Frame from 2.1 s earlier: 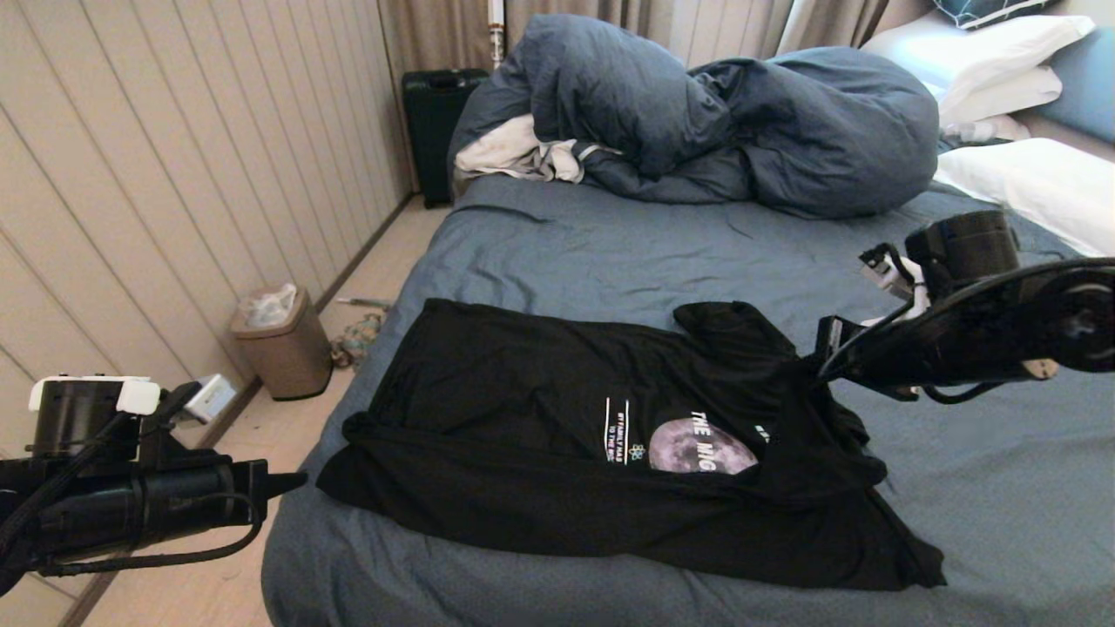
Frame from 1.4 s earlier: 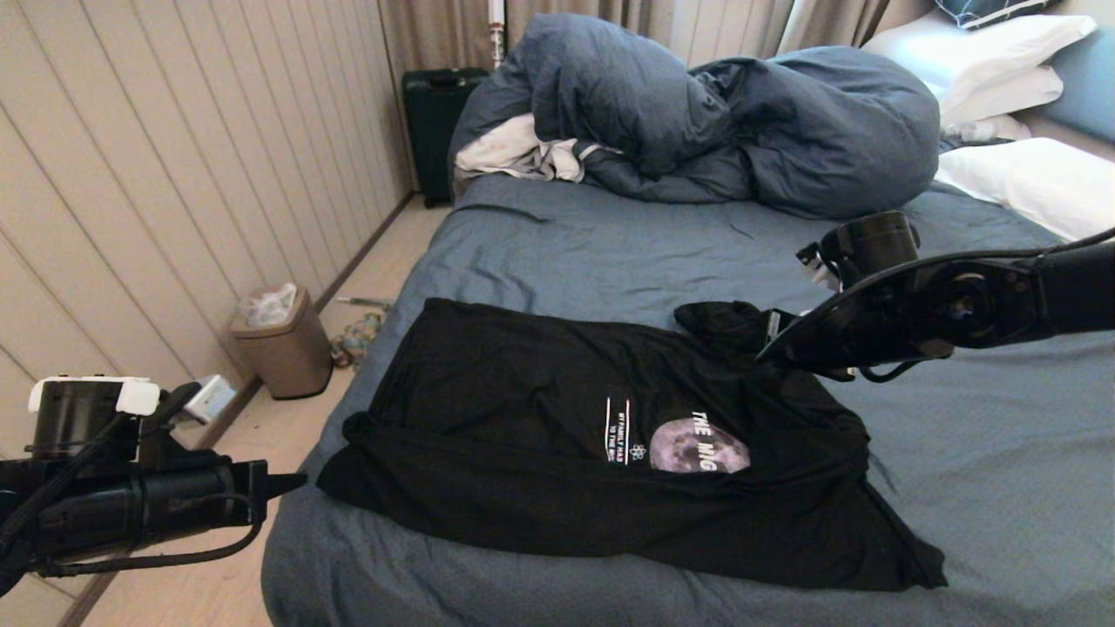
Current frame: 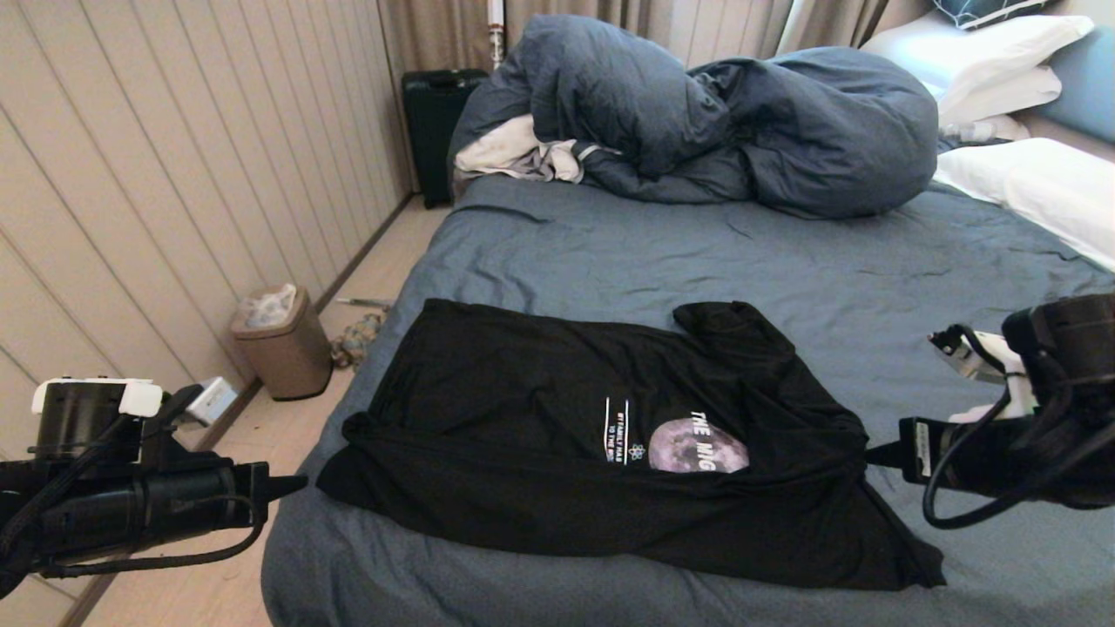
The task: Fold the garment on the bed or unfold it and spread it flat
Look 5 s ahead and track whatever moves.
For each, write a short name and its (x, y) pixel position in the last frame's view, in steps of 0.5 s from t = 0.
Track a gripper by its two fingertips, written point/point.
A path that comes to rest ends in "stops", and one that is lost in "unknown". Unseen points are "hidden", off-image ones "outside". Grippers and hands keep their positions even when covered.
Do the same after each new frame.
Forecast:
robot's left gripper: (304, 484)/(306, 484) (306, 485)/(307, 485) (306, 486)/(308, 486) (307, 487)/(308, 487) (309, 489)/(311, 488) (311, 490)/(312, 490) (311, 490)/(312, 490) (309, 464)/(311, 464) (344, 435)/(345, 435) (324, 442)/(338, 440) (343, 456)/(383, 449)
robot's right gripper: (869, 463)/(904, 469) (815, 445)/(882, 455) (804, 450)/(808, 451) (785, 420)/(788, 420) (709, 372)/(712, 372) (687, 367)/(704, 369) (679, 356)/(735, 362) (772, 342)/(798, 348) (894, 423)/(896, 424) (993, 457)/(996, 459) (992, 451)/(995, 453)

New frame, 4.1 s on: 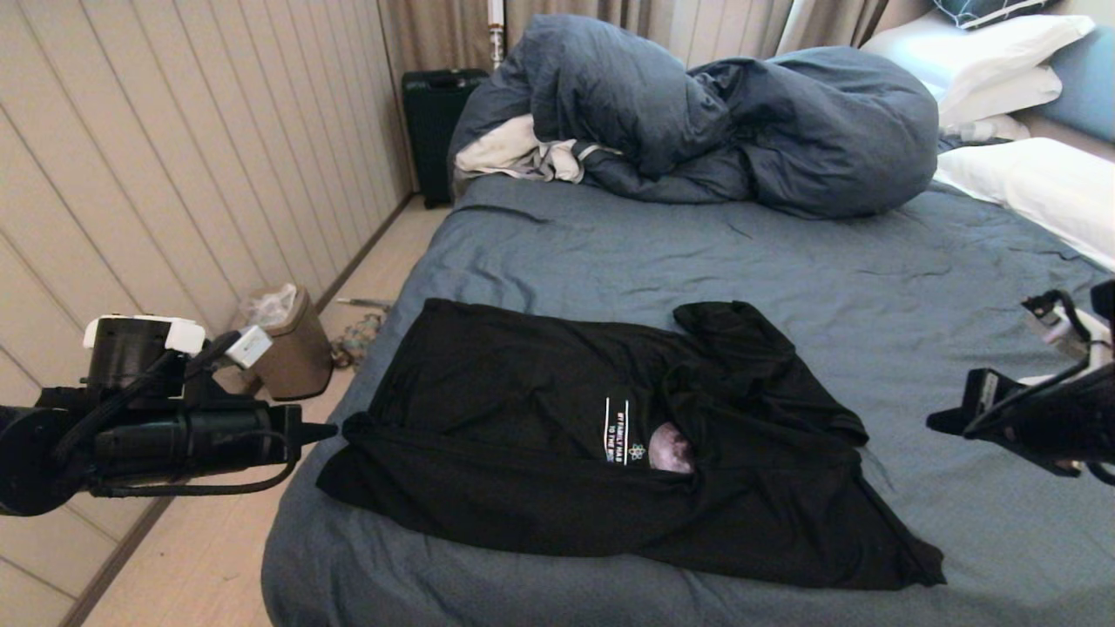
black printed T-shirt: (618, 448) (618, 448) (618, 448) (618, 448) (618, 448) (618, 448) (618, 448) (618, 448) (618, 451) (628, 465) (635, 475)
robot's left gripper: (334, 434)/(336, 434) (322, 442)/(346, 438) (355, 461)/(399, 455) (373, 465)/(405, 462) (381, 456)/(384, 456) (378, 453)/(381, 452) (377, 455)/(380, 454) (377, 457)/(380, 457) (368, 470)/(371, 470) (348, 505)/(351, 505) (342, 519)/(345, 520)
robot's right gripper: (925, 429)/(928, 430) (996, 456)/(999, 457) (986, 453)/(989, 454) (982, 449)/(985, 451) (992, 467)/(996, 468) (893, 486)/(943, 494) (835, 509)/(908, 514) (820, 520)/(865, 521) (851, 532)/(855, 532) (901, 572)/(905, 571) (954, 588)/(958, 588)

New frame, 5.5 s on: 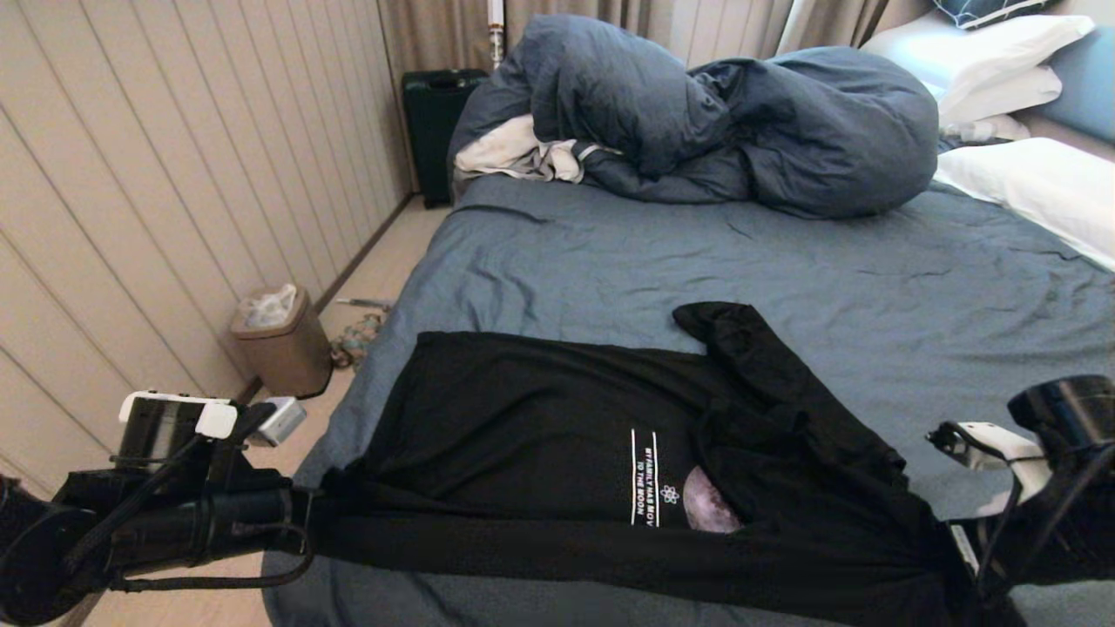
robot's left gripper: (348, 505)/(351, 506) (343, 493)/(346, 493) (334, 490)/(356, 492) (317, 475)/(365, 479) (301, 438)/(358, 435) (299, 402)/(349, 396) (344, 331)/(346, 331) (377, 315)/(378, 315) (406, 333)/(433, 327) (412, 343)/(449, 332) (432, 333)/(472, 319)
robot's right gripper: (942, 573)/(946, 573) (920, 561)/(924, 561) (899, 557)/(931, 554) (889, 543)/(958, 537) (894, 504)/(980, 502) (894, 443)/(968, 449) (862, 372)/(864, 372) (826, 378)/(829, 378) (824, 385)/(826, 386) (821, 394)/(823, 394) (822, 394)/(825, 395)

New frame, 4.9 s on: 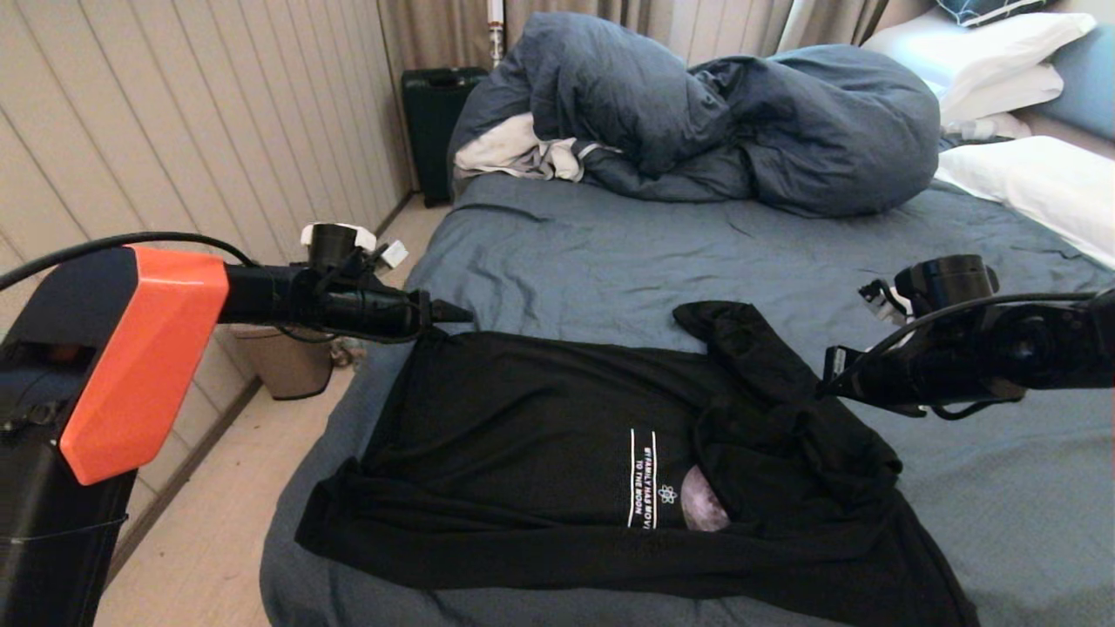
robot's left gripper: (433, 331)/(473, 318) (413, 341)/(455, 327) (433, 349)/(447, 344) (447, 349)/(448, 349) (421, 333)/(421, 333) (416, 331)/(417, 331) (418, 333)/(419, 333) (417, 329)/(418, 329) (403, 311)/(404, 311) (374, 316)/(375, 315) (366, 340)/(367, 340)
robot's right gripper: (822, 394)/(824, 394) (824, 393)/(826, 394) (823, 392)/(825, 392) (823, 389)/(825, 390) (804, 365)/(831, 373) (785, 367)/(836, 383) (780, 370)/(815, 381) (788, 362)/(789, 362) (806, 320)/(808, 320) (839, 316)/(842, 317) (874, 336)/(876, 337)

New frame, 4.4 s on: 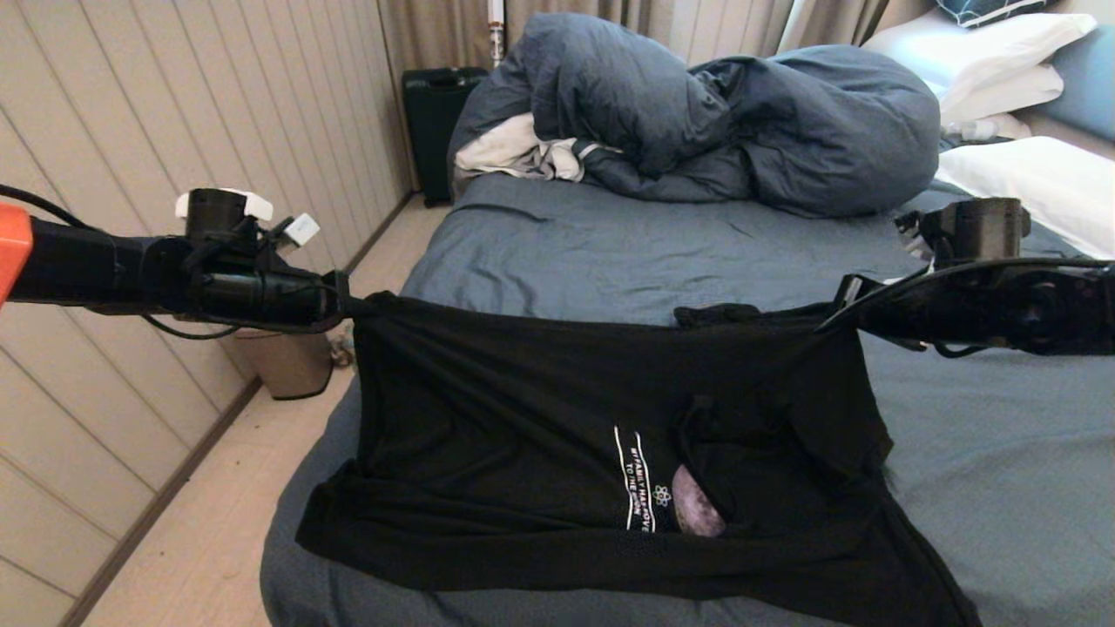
black printed T-shirt: (622, 456) (631, 473) (640, 489) (646, 500) stops
robot's left gripper: (377, 313)/(378, 313) (367, 329)/(368, 329) (364, 384)/(365, 383) (366, 437)/(367, 437) (361, 459)/(373, 460) (337, 437)/(374, 439) (293, 414)/(343, 413) (294, 355)/(321, 343) (337, 372)/(339, 371) (340, 381)/(342, 381) (343, 389)/(345, 389)
robot's right gripper: (832, 315)/(834, 316) (868, 326)/(870, 327) (894, 396)/(896, 397) (887, 479)/(889, 480) (859, 492)/(890, 501) (858, 475)/(919, 492) (880, 449)/(952, 472) (905, 383)/(919, 389) (843, 364)/(850, 367) (790, 368)/(832, 383) (781, 378)/(812, 390)

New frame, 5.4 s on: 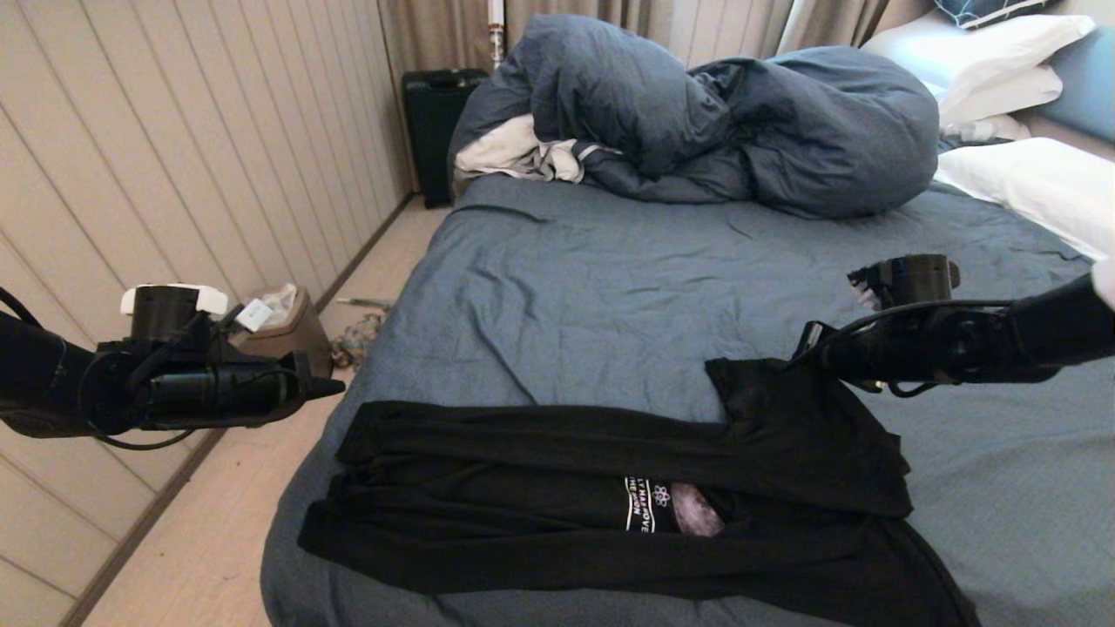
robot's left gripper: (344, 391)/(345, 390) (343, 392)/(344, 391) (344, 393)/(345, 393) (344, 394)/(345, 393) (345, 395)/(346, 394) (344, 395)/(345, 395) (345, 396)/(346, 395) (333, 399)/(334, 398) (346, 419)/(347, 418) (351, 426)/(353, 426) (354, 429)/(355, 428)
robot's right gripper: (795, 362)/(798, 363) (816, 402)/(819, 403) (867, 499)/(870, 499) (880, 571)/(883, 572) (857, 558)/(896, 566) (870, 479)/(922, 496) (844, 469)/(848, 469) (851, 474)/(854, 474) (838, 487)/(876, 480) (790, 513)/(858, 496) (806, 518)/(830, 512)

